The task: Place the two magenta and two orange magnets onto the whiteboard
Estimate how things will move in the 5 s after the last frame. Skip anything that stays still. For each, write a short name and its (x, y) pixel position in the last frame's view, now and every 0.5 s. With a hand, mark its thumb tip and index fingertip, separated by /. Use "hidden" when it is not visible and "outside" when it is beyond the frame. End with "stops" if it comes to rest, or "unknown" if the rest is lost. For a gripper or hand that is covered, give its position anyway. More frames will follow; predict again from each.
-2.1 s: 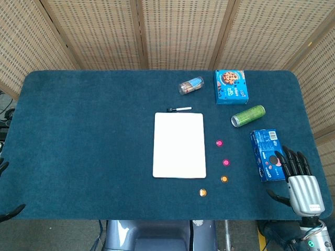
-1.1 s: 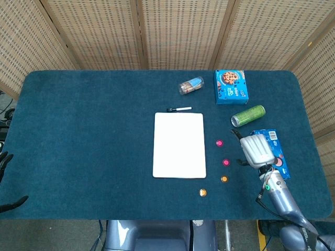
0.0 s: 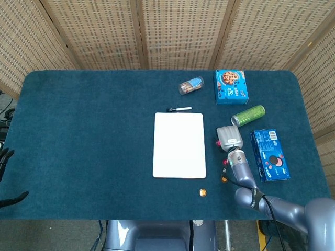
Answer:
magenta round magnet: (219, 143) (219, 143) (219, 143) (218, 144) (207, 140) (177, 139) (162, 141) stops
left robot hand: (29, 192)/(14, 151) (28, 191)/(14, 150) (28, 191)/(13, 150) (28, 191)/(12, 150) (27, 191)/(12, 150) (25, 191)/(10, 149) (26, 192)/(12, 150) (30, 194)/(18, 152) (33, 195)/(21, 153) stops
right robot hand: (220, 147)/(218, 138) (220, 146)/(218, 140) (220, 147)/(219, 140) (219, 147)/(218, 140) (208, 143)/(207, 137) (178, 142)/(175, 132) (178, 146)/(172, 129) (206, 157)/(199, 138) (225, 168)/(218, 149) (224, 169)/(218, 153) (225, 169)/(219, 154)

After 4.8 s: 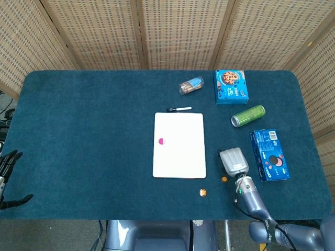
magenta round magnet: hidden hidden (226, 163) (222, 161) hidden hidden (187, 142) stops
right robot hand: (224, 169)/(218, 153) (225, 167)/(221, 155) (226, 166)/(222, 157) (222, 164)/(219, 156) (202, 154)/(198, 145) (189, 147)/(187, 138) (193, 147)/(189, 132) (210, 163)/(204, 143) (224, 180)/(217, 161) (226, 186)/(221, 170) (225, 185)/(220, 171)

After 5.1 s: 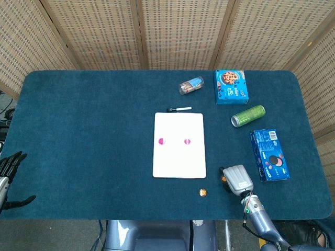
orange round magnet: (224, 179) (224, 179) (223, 179) (209, 170) (186, 160) (168, 160) stops
left robot hand: (36, 196)/(27, 154) (36, 196)/(28, 154) (36, 196)/(27, 154) (35, 195)/(26, 153) (34, 194)/(23, 152) (31, 193)/(20, 151) (32, 194)/(22, 152) (34, 195)/(25, 153) stops
right robot hand: (225, 185)/(220, 172) (225, 183)/(222, 174) (224, 183)/(220, 174) (210, 174)/(207, 165) (187, 164)/(183, 155) (169, 164)/(164, 154) (179, 172)/(172, 156) (197, 191)/(190, 173) (199, 198)/(193, 181) (200, 198)/(194, 183) (201, 198)/(195, 184)

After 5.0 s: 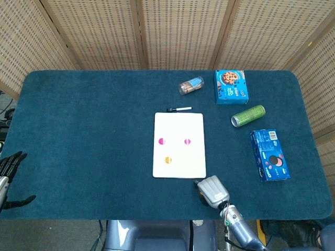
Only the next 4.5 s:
orange round magnet: (203, 192) (203, 192) (203, 192) (201, 190) (194, 178) (189, 163) (190, 159) stops
right robot hand: (201, 198)/(195, 184) (203, 197)/(197, 183) (203, 197)/(199, 185) (202, 194)/(199, 185) (196, 181)/(192, 172) (190, 167)/(187, 157) (190, 163)/(188, 154) stops

